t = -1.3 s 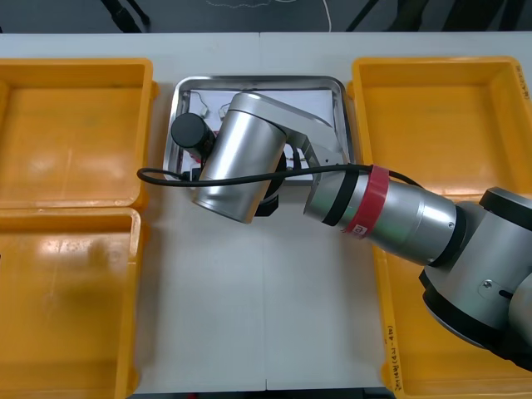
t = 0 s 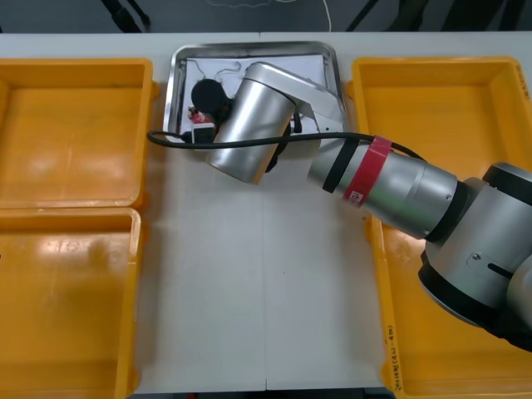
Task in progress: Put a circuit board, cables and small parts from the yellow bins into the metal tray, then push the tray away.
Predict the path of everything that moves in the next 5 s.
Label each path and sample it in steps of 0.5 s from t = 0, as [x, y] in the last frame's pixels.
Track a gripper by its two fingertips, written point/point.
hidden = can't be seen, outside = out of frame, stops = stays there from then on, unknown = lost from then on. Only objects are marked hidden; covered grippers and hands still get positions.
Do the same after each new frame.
robot's right gripper: [254, 142]/[254, 136] [258, 139]/[258, 133] [259, 137]/[259, 132] [258, 139]/[258, 129] [261, 146]/[259, 122] [263, 146]/[261, 121] [274, 146]/[274, 119] [306, 175]/[311, 146] [342, 209]/[353, 182] [393, 226]/[409, 203] [418, 242]/[438, 228]

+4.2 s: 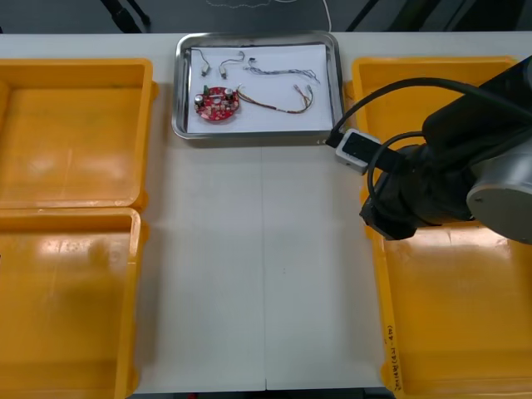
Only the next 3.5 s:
robot's right gripper: [365, 216]/[379, 191] [405, 231]/[423, 212] [423, 248]/[445, 236] [430, 254]/[454, 246] [448, 257]/[472, 254] [450, 258]/[474, 256] [453, 258]/[478, 259] [457, 259]/[482, 260]

